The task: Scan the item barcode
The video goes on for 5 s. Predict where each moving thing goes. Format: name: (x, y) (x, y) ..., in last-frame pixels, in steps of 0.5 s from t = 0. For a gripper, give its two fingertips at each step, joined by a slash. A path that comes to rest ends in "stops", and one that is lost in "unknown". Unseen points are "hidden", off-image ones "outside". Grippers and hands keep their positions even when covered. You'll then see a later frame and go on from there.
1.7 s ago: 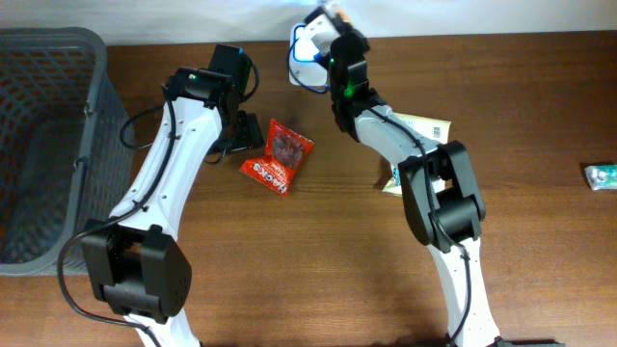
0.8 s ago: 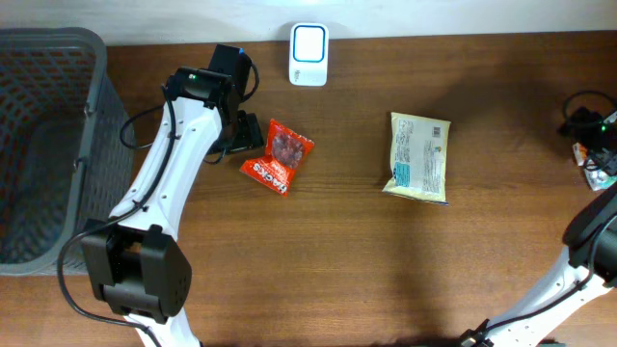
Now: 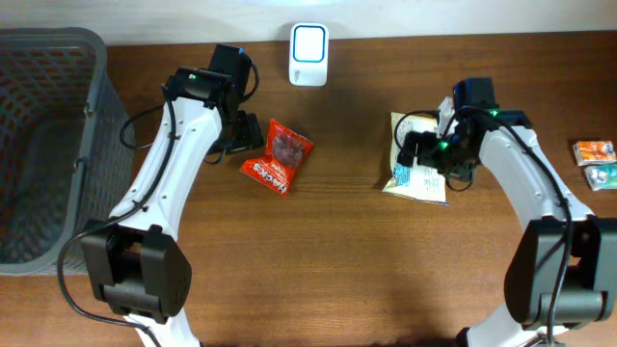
pale yellow snack bag: (418, 158) (420, 157) (437, 139) (433, 130) (406, 150) (379, 111) (346, 62) (319, 46) (499, 110) (572, 137) (574, 139)
robot's right gripper: (399, 159)/(439, 169) (422, 168)/(450, 180) (478, 151)/(479, 151) (413, 158)/(426, 154) (401, 157)/(443, 152) (399, 168)/(400, 168) (342, 79)/(342, 79) (316, 76)/(316, 76) (498, 78)/(498, 78) (568, 131)/(589, 151) (434, 115)/(467, 132)

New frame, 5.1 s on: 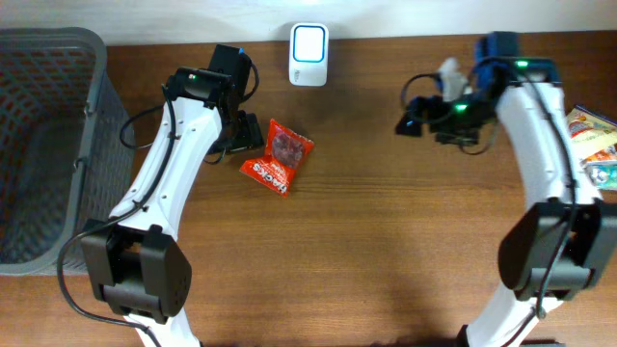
red candy bag: (279, 157) (279, 157) (279, 163) (244, 144) (270, 154) (302, 181) (300, 189) (274, 164) (275, 141) (252, 132) (272, 147)
robot's left gripper: (197, 154)/(245, 141) (223, 156)/(269, 140) (260, 153)/(300, 151) (236, 137)/(236, 137) (275, 173)/(293, 176) (285, 154)/(314, 160) (277, 193)/(314, 193) (270, 180)/(278, 180) (279, 158)/(286, 160) (261, 141)/(266, 143) (299, 158)/(304, 161)
robot's right gripper: (398, 130)/(434, 137) (423, 117)/(462, 126) stops

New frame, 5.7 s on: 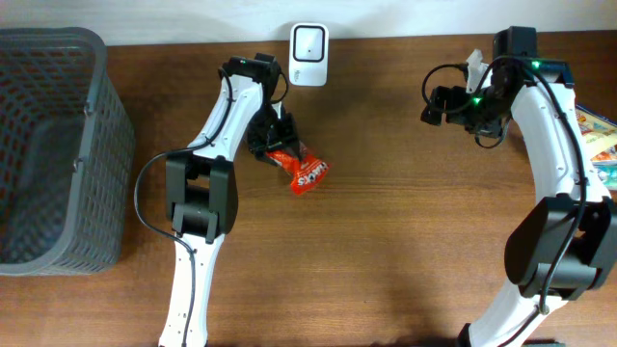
red candy bag: (300, 167) (225, 96) (307, 143) (324, 147) (318, 154) (317, 151) (312, 150) (308, 149) (308, 150) (307, 153) (305, 159)
robot's left gripper: (279, 162)/(300, 154) (224, 102)/(228, 102) (311, 162)/(333, 165) (311, 149)/(311, 149) (316, 138)/(316, 138) (312, 160)/(312, 160) (315, 142)/(317, 142) (202, 105)/(249, 97) stops
robot's right gripper: (423, 117)/(462, 126) (423, 117)/(462, 126) (423, 117)/(462, 126) (422, 117)/(462, 126) (423, 117)/(462, 126) (423, 117)/(462, 126) (423, 117)/(462, 126) (423, 117)/(462, 126) (356, 102)/(386, 95) (309, 169)/(335, 158) (309, 159)/(324, 152)

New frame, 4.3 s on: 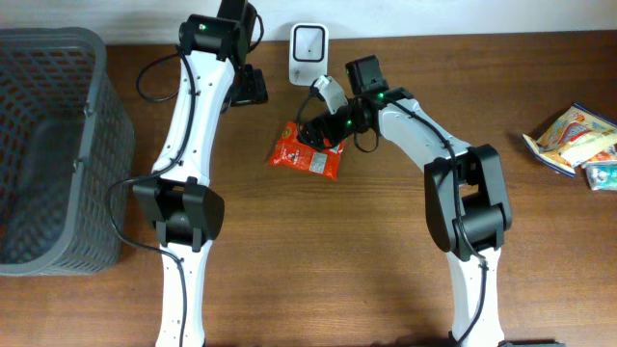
red candy bag: (308, 151) (306, 157) (304, 162) (341, 147) (404, 120) (402, 130) (389, 145) (369, 125) (326, 84) (303, 71) (310, 100)
robot's right gripper: (300, 138)/(325, 122) (310, 154)/(337, 141) (337, 141)/(337, 141) (307, 156)/(308, 156) (429, 119)/(432, 118) (399, 120)/(435, 119) (383, 130)/(421, 132) (376, 143)/(388, 141) (307, 40)/(311, 39) (439, 40)/(446, 43) (283, 104)/(309, 109)

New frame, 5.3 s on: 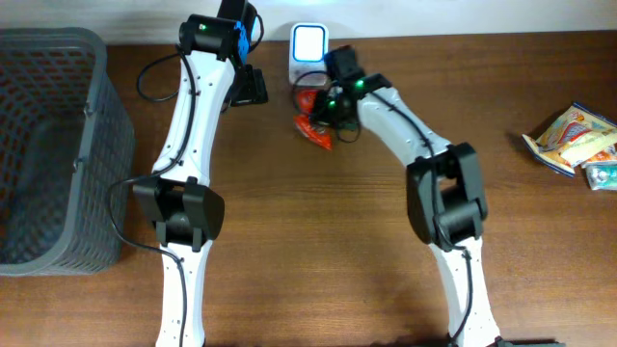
red candy bag: (314, 118) (600, 146) (590, 201) stops
robot's left gripper: (204, 106)/(251, 98) (205, 106)/(251, 98) (205, 106)/(251, 98) (205, 106)/(251, 98) (205, 106)/(251, 98) (205, 106)/(251, 98) (205, 106)/(251, 98) (205, 106)/(251, 98) (205, 106)/(251, 98) (203, 118)/(250, 112) (224, 120)/(275, 112)
robot's right gripper: (319, 120)/(320, 120) outside (553, 145)/(562, 153) (452, 179)/(495, 187) (430, 210)/(475, 220) (397, 222)/(439, 205) (426, 206)/(477, 196) (430, 211)/(480, 205) stops

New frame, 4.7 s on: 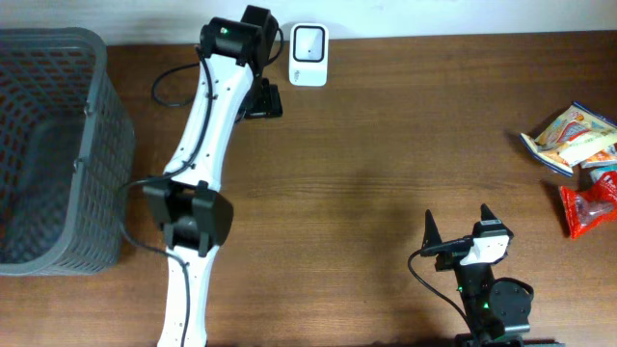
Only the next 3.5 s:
robot's left gripper: (218, 119)/(265, 114) (198, 157)/(257, 156) (161, 219)/(212, 213) (153, 224)/(204, 216) stops

